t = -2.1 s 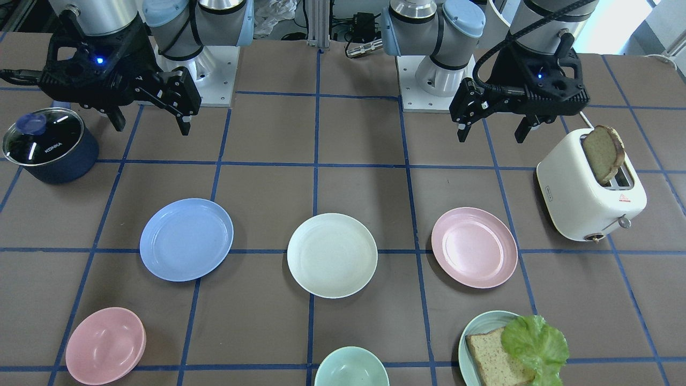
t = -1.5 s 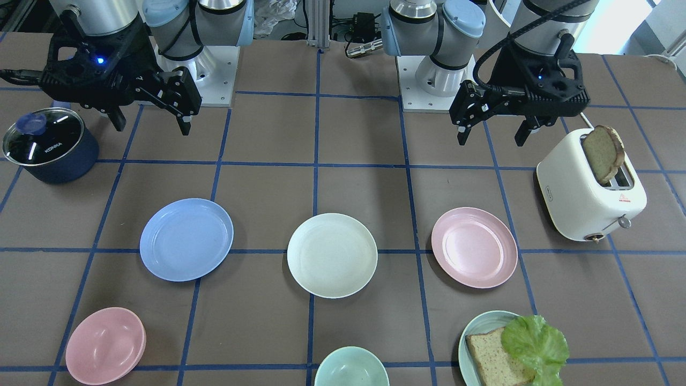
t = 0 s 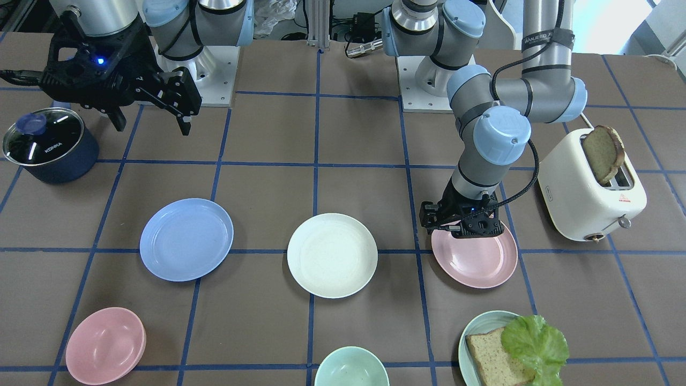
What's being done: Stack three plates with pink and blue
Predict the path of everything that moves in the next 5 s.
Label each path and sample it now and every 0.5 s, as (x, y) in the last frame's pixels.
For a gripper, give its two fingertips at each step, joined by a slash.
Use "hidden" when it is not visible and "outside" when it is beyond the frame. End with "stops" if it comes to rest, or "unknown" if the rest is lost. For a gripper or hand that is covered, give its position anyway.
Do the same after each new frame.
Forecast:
pink plate: (474, 248) (476, 248) (478, 249) (474, 247) (450, 247) (415, 247) (380, 247) (356, 245) (340, 243) (333, 246) (332, 250)
robot's left gripper: (460, 228)/(430, 230) (452, 238)/(427, 240) (447, 243)/(434, 244) (435, 244)/(434, 244) (428, 243)/(426, 243) (384, 243)/(383, 243) (320, 236)/(319, 236) (296, 234)/(295, 234) (294, 236)/(293, 236) (288, 243)/(285, 242) (303, 235)/(279, 233)

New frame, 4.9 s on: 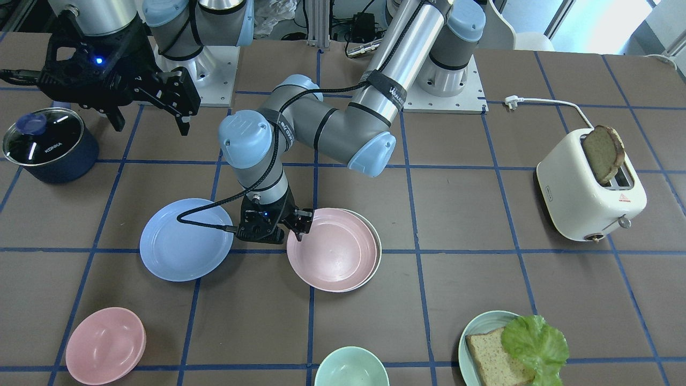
blue plate: (187, 239) (187, 239) (187, 239) (187, 239) (187, 239) (187, 239) (192, 250) (227, 252) (281, 242) (319, 236) (326, 241)
robot's left gripper: (298, 239)/(280, 237) (329, 214)/(286, 212) (388, 188)/(337, 185) (467, 149)/(411, 146) (511, 131)/(453, 126) (518, 127)/(462, 122) (526, 131)/(471, 126) (531, 129)/(475, 126) (533, 131)/(477, 128) stops
robot's right gripper: (183, 131)/(123, 127) (156, 139)/(95, 136) (128, 180)/(72, 179) (145, 234)/(98, 237) (155, 245)/(115, 247) (150, 245)/(133, 246) (149, 251)/(147, 251) (164, 260)/(162, 260) (233, 243)/(231, 243) (282, 228)/(280, 228) (288, 233)/(283, 233)

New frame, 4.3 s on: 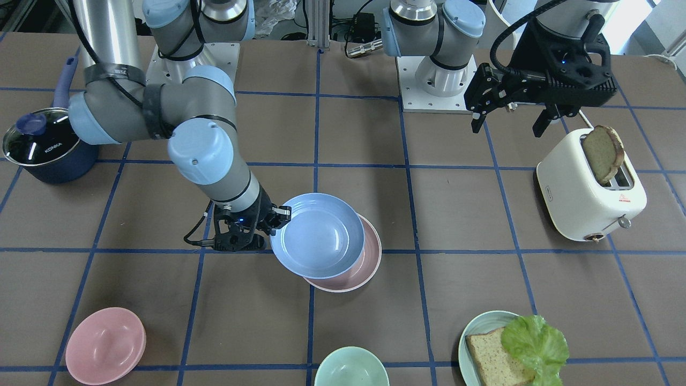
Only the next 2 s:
blue plate: (317, 235) (324, 239) (330, 244) (336, 248) (336, 248)
robot's right gripper: (273, 230)/(272, 230) (287, 230)/(285, 230) (285, 238)/(264, 238) (237, 209)/(186, 209) (180, 156)/(122, 160)

